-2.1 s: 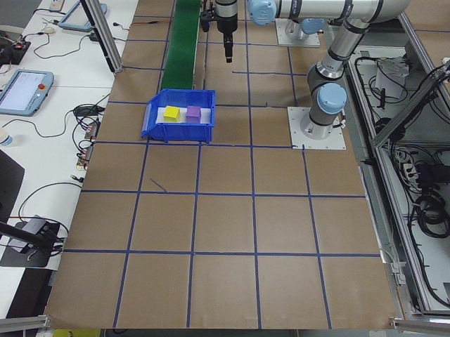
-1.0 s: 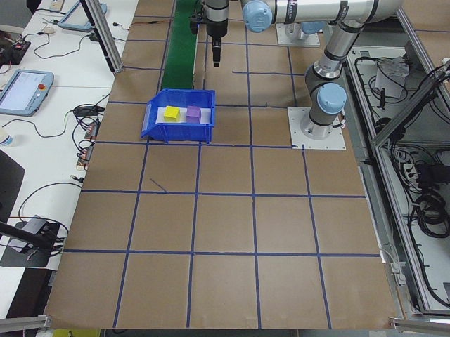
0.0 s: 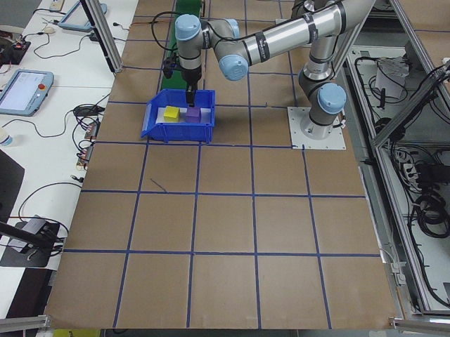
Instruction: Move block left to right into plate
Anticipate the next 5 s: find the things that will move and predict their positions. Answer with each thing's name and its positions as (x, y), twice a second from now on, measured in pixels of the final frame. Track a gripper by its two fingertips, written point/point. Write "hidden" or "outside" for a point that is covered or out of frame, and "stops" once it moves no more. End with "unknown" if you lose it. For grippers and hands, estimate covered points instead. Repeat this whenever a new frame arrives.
purple block: (193, 114) (193, 114) (193, 114) (193, 114) (193, 114) (193, 115) (193, 115) (190, 104) (184, 88) (179, 73) (176, 61)
right gripper: (191, 107)/(191, 100) (193, 111)/(193, 104) (195, 115)/(194, 107) (194, 118)/(193, 110) (190, 120)/(190, 111) (189, 121)/(190, 112) (191, 122)/(191, 113) (188, 111)/(189, 102) (184, 93)/(185, 84) (180, 77)/(181, 68) (177, 65)/(178, 57)

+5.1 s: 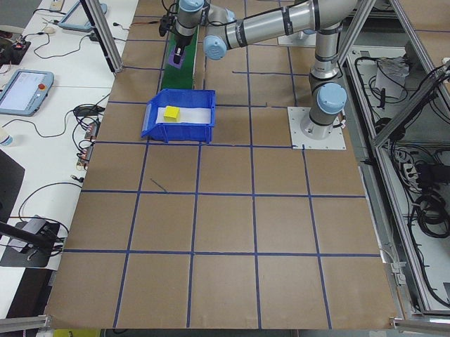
purple block: (176, 59) (175, 67) (174, 65) (174, 62) hidden hidden (177, 50) hidden hidden hidden hidden
yellow block: (172, 114) (172, 114) (172, 114) (172, 114) (172, 114) (172, 114) (172, 114) (171, 98) (170, 81) (173, 79) (176, 77)
right gripper: (176, 63)/(178, 55) (174, 71)/(176, 63) (175, 74)/(177, 66) (175, 77)/(178, 68) (173, 97)/(175, 88) (170, 113)/(172, 103) (167, 120)/(170, 110) (167, 102)/(170, 93) (167, 83)/(170, 74) (170, 80)/(173, 72) (173, 77)/(176, 69)

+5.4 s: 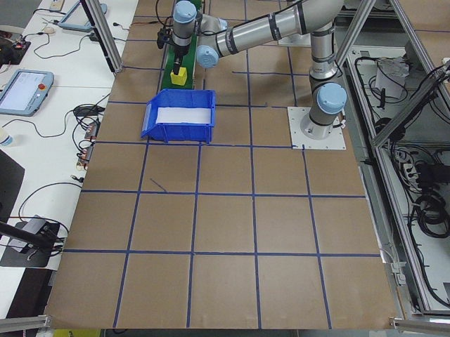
purple block: hidden hidden (181, 25) (182, 23) (182, 20) (183, 16) (184, 13) (184, 10) (185, 10) hidden hidden
yellow block: (179, 76) (179, 72) (180, 67) (180, 63) (181, 59) (181, 55) (182, 51) (182, 47) (183, 42) (184, 39) (184, 35)
right gripper: (176, 74)/(178, 67) (193, 67)/(194, 60) (210, 60)/(211, 53) (219, 55)/(219, 48) (220, 52)/(221, 45) stops

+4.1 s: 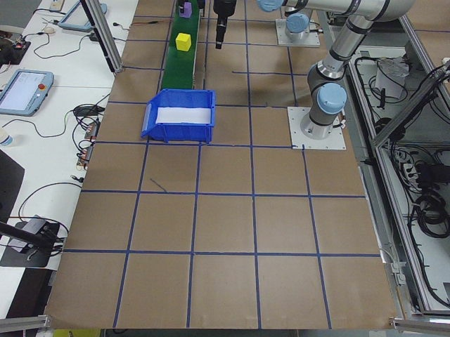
yellow block: (184, 41) (184, 38) (184, 34) (185, 30) (185, 27) (186, 24) (186, 20) (187, 17) (187, 14) (187, 12) (188, 10)

